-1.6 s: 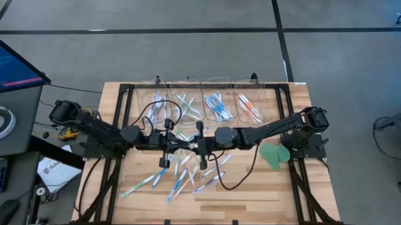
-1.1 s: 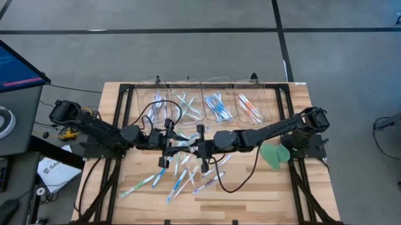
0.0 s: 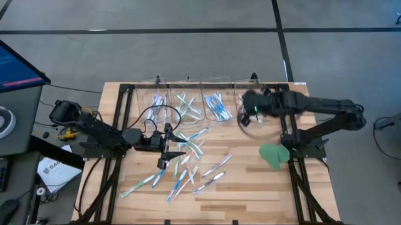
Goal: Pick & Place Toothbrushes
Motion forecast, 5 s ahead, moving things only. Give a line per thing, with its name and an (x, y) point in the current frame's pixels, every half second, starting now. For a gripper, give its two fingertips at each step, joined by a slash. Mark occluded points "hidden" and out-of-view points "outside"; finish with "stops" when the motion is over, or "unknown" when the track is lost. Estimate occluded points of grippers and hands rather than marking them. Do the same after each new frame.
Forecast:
robot's left gripper: (188, 142)/(186, 153) (187, 145)/(185, 155) (186, 145)/(184, 155) (186, 145)/(184, 155) (187, 146)/(185, 156) (187, 147)/(185, 157) (187, 147)/(185, 157) (187, 148)/(185, 158) (187, 148)/(185, 158) (186, 153)/(183, 163) (186, 153)/(183, 163)
robot's right gripper: (243, 104)/(243, 104) (241, 103)/(241, 103) (242, 111)/(245, 109) (244, 104)/(248, 101) (232, 142)/(232, 137) (222, 169)/(220, 164) (219, 170)/(217, 166) (218, 167)/(216, 163) (217, 164)/(217, 163) (225, 156)/(225, 156) (229, 154)/(229, 154)

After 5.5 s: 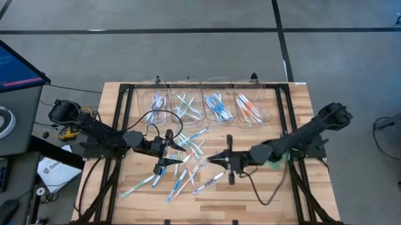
purple toothbrush: (209, 159) (202, 156) (195, 154) (192, 153) (189, 149) (174, 129) (157, 100) (154, 105) (153, 109) (156, 108) (157, 108)
robot's left gripper: (186, 151)/(184, 162) (190, 148)/(188, 159) (195, 148)/(193, 159) (194, 152)/(194, 155) (195, 151)/(195, 153) (176, 126)/(177, 127) (156, 95)/(157, 95) (158, 93)/(158, 93) (157, 97)/(160, 99) (154, 95)/(159, 98) (156, 107)/(159, 111)
robot's right gripper: (207, 160)/(207, 160) (193, 156)/(193, 156) (193, 154)/(193, 153) (194, 154)/(194, 152) (200, 151)/(201, 139) (226, 139)/(231, 128) (228, 138)/(234, 127) (227, 141)/(232, 130) (228, 141)/(233, 130) (228, 142)/(233, 131) (228, 145)/(232, 134)

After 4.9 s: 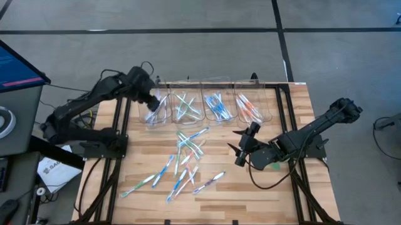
blue toothbrush: (163, 171) (163, 171) (163, 171) (163, 171) (163, 171) (159, 167) (163, 162) (176, 154) (188, 151) (190, 150) (191, 149)
green toothbrush: (138, 186) (138, 186) (138, 186) (138, 186) (138, 186) (133, 180) stops
robot's left gripper: (154, 99)/(159, 103) (158, 143)/(159, 149) (167, 157)/(168, 163) (168, 157)/(170, 163) (166, 159)/(169, 164) (167, 160)/(167, 161) (170, 157)/(170, 157) (181, 148)/(181, 148) (190, 151)/(190, 151) (193, 145)/(193, 145) (193, 145)/(193, 145)
robot's right gripper: (228, 143)/(232, 132) (228, 145)/(232, 134) (228, 147)/(232, 136) (228, 147)/(232, 136) (228, 147)/(232, 136) (228, 147)/(232, 136) (225, 151)/(229, 140) (200, 163)/(200, 150) (190, 162)/(190, 150) (186, 159)/(187, 146) (186, 159)/(186, 147)

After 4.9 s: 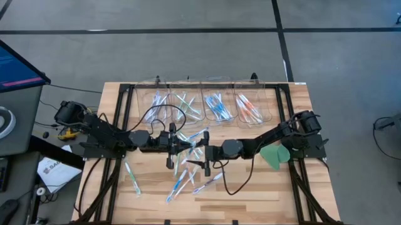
blue toothbrush: (191, 149) (191, 150) (193, 150) (194, 151) (195, 151) (201, 147) (217, 123) (221, 104) (217, 101) (212, 104) (213, 104)
robot's left gripper: (193, 145)/(193, 145) (193, 145)/(193, 145) (193, 151)/(193, 151) (193, 151)/(192, 154) (194, 147)/(192, 156) (191, 148)/(190, 156) (190, 149)/(189, 156) (190, 150)/(189, 156) (190, 150)/(189, 157) (187, 151)/(186, 159) (186, 152)/(184, 160)
robot's right gripper: (186, 161)/(186, 148) (186, 155)/(186, 149) (186, 150)/(186, 150) (186, 150)/(186, 150) (187, 152)/(187, 152) (193, 154)/(193, 153) (215, 121)/(216, 121) (221, 100)/(222, 99) (218, 100)/(219, 99) (217, 101)/(220, 98) (225, 113)/(230, 107)

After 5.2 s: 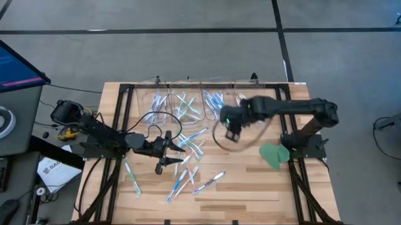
robot's right gripper: (230, 125)/(234, 118) (230, 168)/(229, 160) (222, 169)/(221, 162) (210, 171)/(208, 163) (210, 168)/(208, 156) (194, 164)/(192, 152) (190, 163)/(189, 151) (187, 157)/(188, 145) (188, 154)/(188, 143) (187, 155)/(188, 145) (185, 156)/(187, 146)

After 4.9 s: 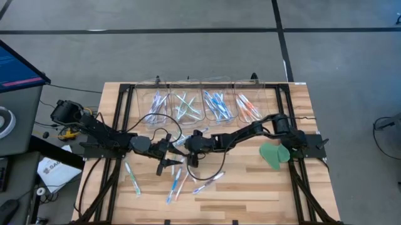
green toothbrush: (191, 144) (191, 144) (192, 145) (199, 148) (207, 145) (208, 144) (197, 149) (192, 143) (190, 144) (189, 141) (189, 140)
purple toothbrush: (209, 182) (209, 182) (209, 182) (213, 188) stops
green toothbrush: (174, 157) (174, 158) (167, 175) stops
orange toothbrush: (190, 153) (191, 153) (192, 153) (199, 157) stops
orange toothbrush: (189, 167) (191, 165) (192, 166) (199, 172) stops
green toothbrush: (189, 147) (189, 147) (191, 148) (197, 149) stops
robot's left gripper: (184, 155)/(182, 163) (184, 155)/(182, 163) (184, 155)/(182, 163) (184, 155)/(182, 163) (184, 155)/(182, 163) (185, 151)/(184, 159) (185, 139)/(185, 148) (187, 137)/(185, 152) (188, 135)/(186, 146) (187, 140)/(187, 141) (188, 140)/(187, 141)
robot's right gripper: (185, 157)/(187, 147) (186, 154)/(189, 146) (188, 154)/(188, 153) (198, 150)/(198, 149) (209, 145)/(209, 145) (207, 146)/(207, 146) (200, 150)/(200, 149) (196, 145)/(196, 144) (195, 145)/(195, 144) (194, 143)/(195, 140) (196, 144)/(197, 138)

